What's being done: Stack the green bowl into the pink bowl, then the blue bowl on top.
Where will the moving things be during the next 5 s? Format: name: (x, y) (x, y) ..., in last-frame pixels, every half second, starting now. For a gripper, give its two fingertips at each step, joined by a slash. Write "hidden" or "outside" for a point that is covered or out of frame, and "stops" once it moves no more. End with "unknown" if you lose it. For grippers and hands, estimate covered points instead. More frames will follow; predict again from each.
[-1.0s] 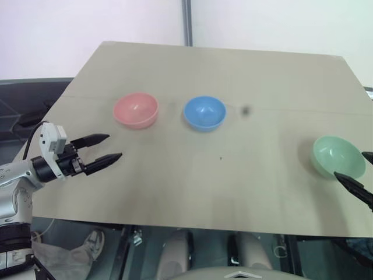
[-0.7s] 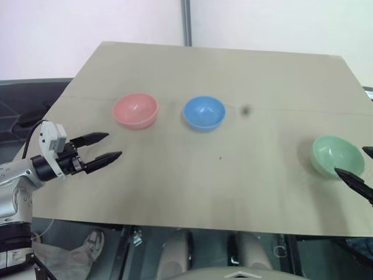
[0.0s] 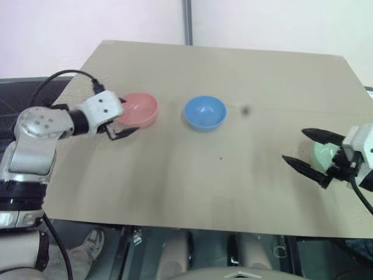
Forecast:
pink bowl: (136, 111) (142, 115) (173, 144) (212, 145) (216, 148) stops
green bowl: (338, 157) (338, 157) (338, 157) (338, 157) (338, 157) (344, 157) (320, 140) (236, 125) (218, 142) stops
blue bowl: (205, 113) (205, 113) (205, 113) (207, 111) (205, 110) (205, 110) (205, 110) (205, 110) (205, 110) (206, 110) (203, 102)
left gripper: (127, 101)/(139, 128) (142, 122)/(146, 134) (165, 162)/(167, 168) (203, 160)/(199, 166) (203, 134)/(190, 164) (188, 135)/(179, 166) (174, 133)/(170, 163) (159, 134)/(161, 158) (169, 123)/(169, 144) (198, 109)/(192, 124) (196, 118)/(194, 121)
right gripper: (301, 130)/(282, 155) (285, 132)/(268, 159) (294, 135)/(276, 160) (304, 142)/(282, 167) (322, 143)/(295, 164) (328, 155)/(311, 165) (305, 150)/(294, 154) (232, 133)/(223, 148) (232, 129)/(221, 157) (262, 120)/(243, 147) (282, 126)/(259, 151)

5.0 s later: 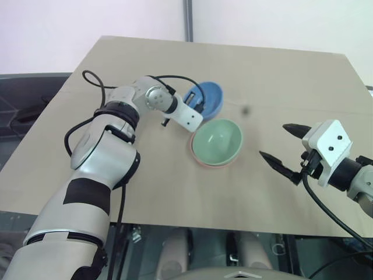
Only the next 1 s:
blue bowl: (203, 102) (212, 83) (219, 132)
left gripper: (196, 118)/(194, 121) (196, 103)/(198, 110) (213, 132)/(202, 148)

